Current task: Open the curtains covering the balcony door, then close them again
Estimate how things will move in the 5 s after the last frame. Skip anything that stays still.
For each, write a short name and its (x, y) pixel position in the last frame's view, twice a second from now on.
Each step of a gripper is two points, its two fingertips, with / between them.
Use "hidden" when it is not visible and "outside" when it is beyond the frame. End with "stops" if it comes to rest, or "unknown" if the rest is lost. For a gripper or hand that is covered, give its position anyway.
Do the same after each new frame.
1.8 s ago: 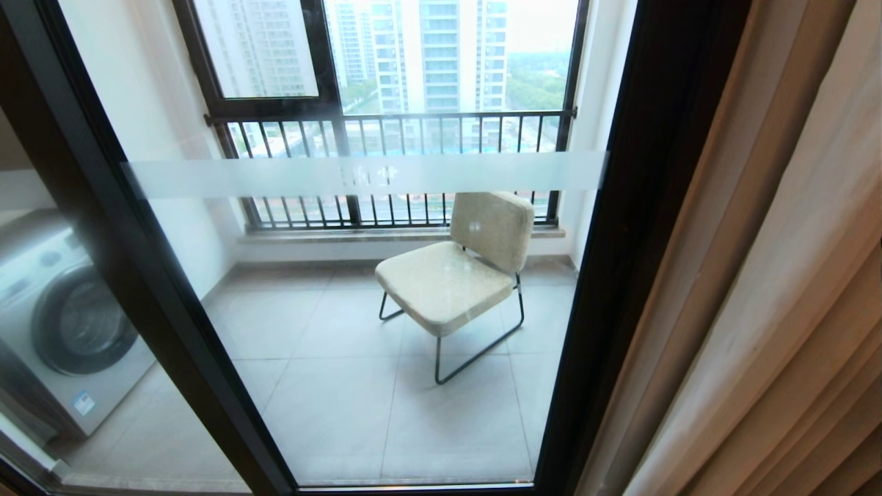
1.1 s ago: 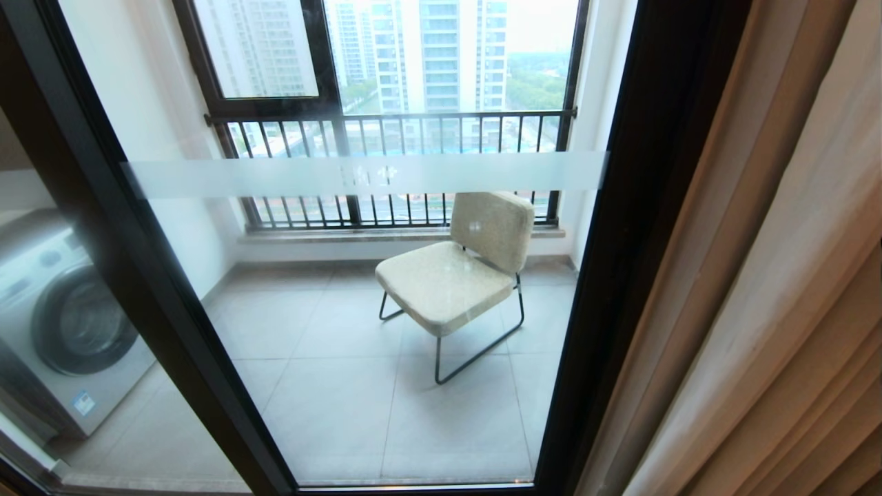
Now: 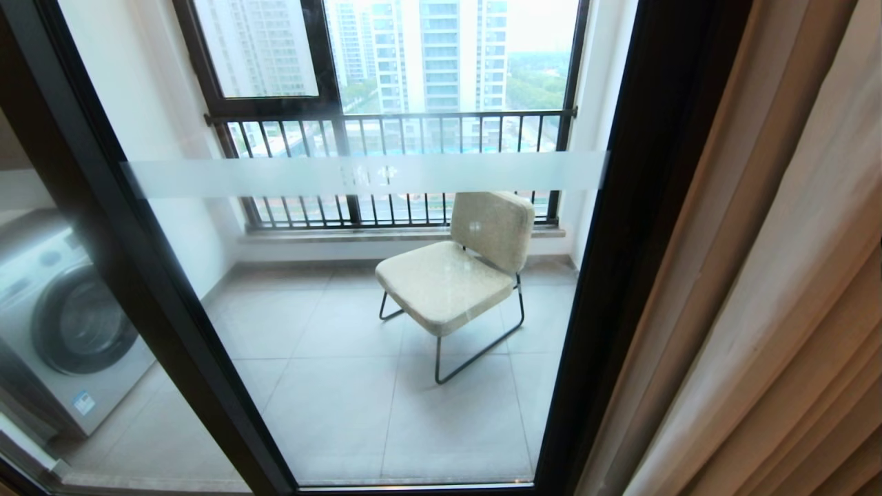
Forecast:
beige curtain: (797, 321) (791, 314) (787, 308) (784, 305) (782, 303) (781, 301) (780, 300) (780, 300) (782, 301) (785, 296) (780, 294)

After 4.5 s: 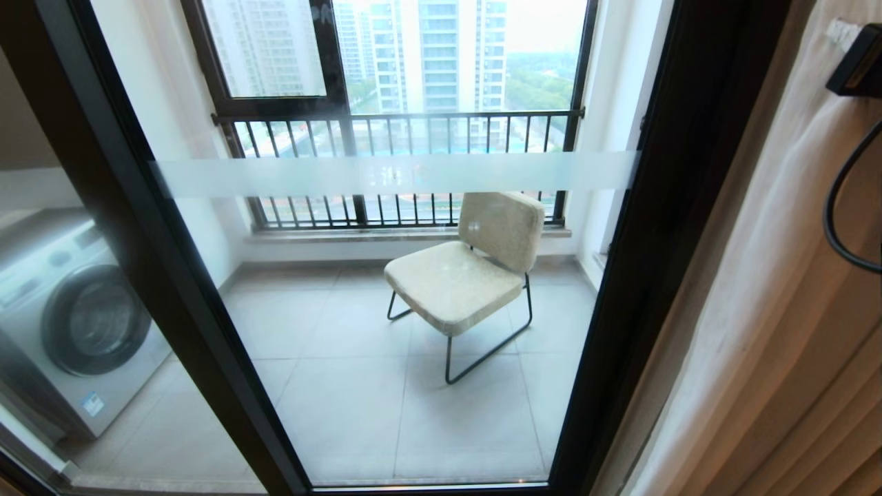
beige curtain: (786, 296) (780, 294) (774, 292) (769, 289) (764, 285) stops
beige curtain: hidden hidden hidden hidden hidden hidden hidden (15, 484) (26, 476) (34, 467) (39, 461)
right gripper: (828, 29)/(836, 22) (821, 26)/(829, 19) (813, 22)/(821, 15) (805, 19)/(813, 12) (786, 17)/(794, 10) (775, 15)/(783, 8) (773, 15)/(781, 8) (772, 16)/(780, 9) (771, 17)/(779, 10) (767, 19)/(776, 13) (759, 20)/(768, 13)

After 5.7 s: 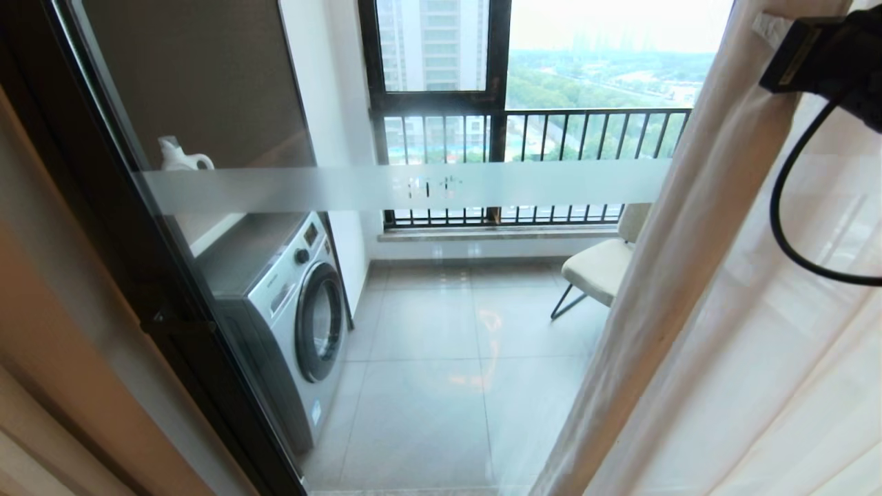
beige curtain: (755, 287) (747, 273) (726, 262) (735, 271) (743, 280) (753, 287) (770, 287) (781, 288) (779, 284) (771, 281) (762, 277)
right gripper: (754, 23)/(762, 17) (706, 17)/(714, 10) (628, 21)/(637, 14) (673, 23)/(681, 16) (717, 25)/(725, 18) (755, 27)/(763, 20) (767, 28)/(775, 21) (787, 40)/(797, 30) outside outside outside

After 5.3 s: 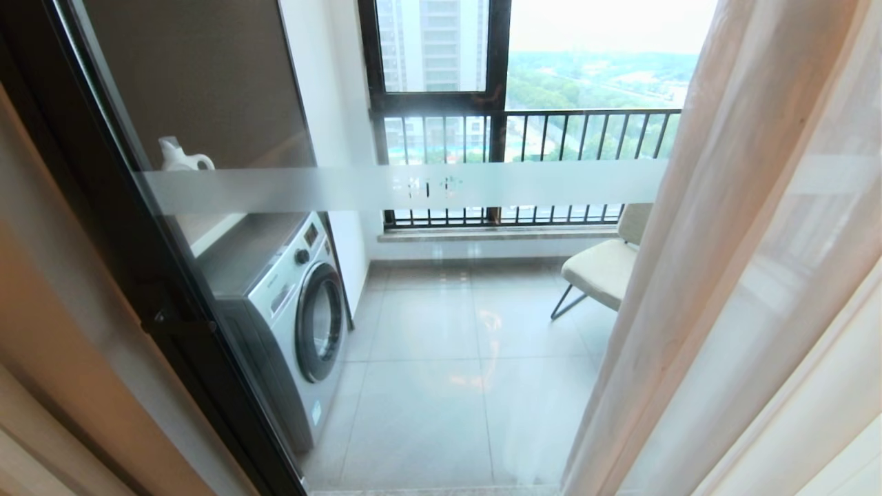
beige curtain: (758, 276) (763, 277) (767, 278) (769, 279) (767, 279) (765, 277) (766, 277) (766, 277) (766, 278) (766, 278) (778, 294)

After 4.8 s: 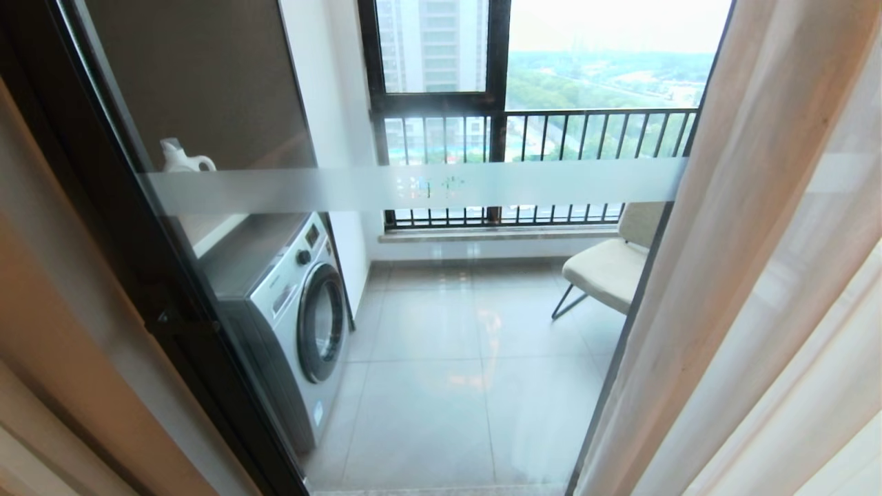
beige curtain: (766, 278) (795, 317) (809, 355) stops
beige curtain: (47, 452) (57, 433) (66, 412) stops

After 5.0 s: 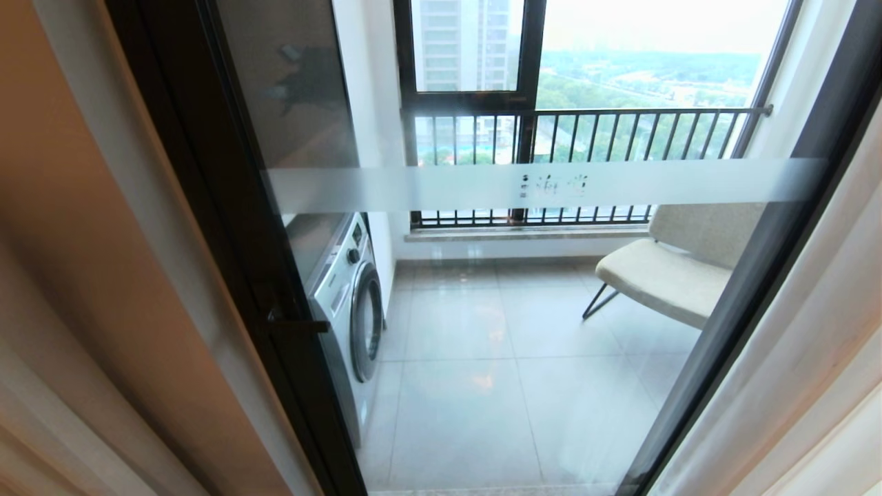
beige curtain: (66, 412) (66, 412) (66, 412) (67, 411) (67, 410) (69, 405) (69, 405) (69, 403) (70, 398) (74, 381) (88, 349)

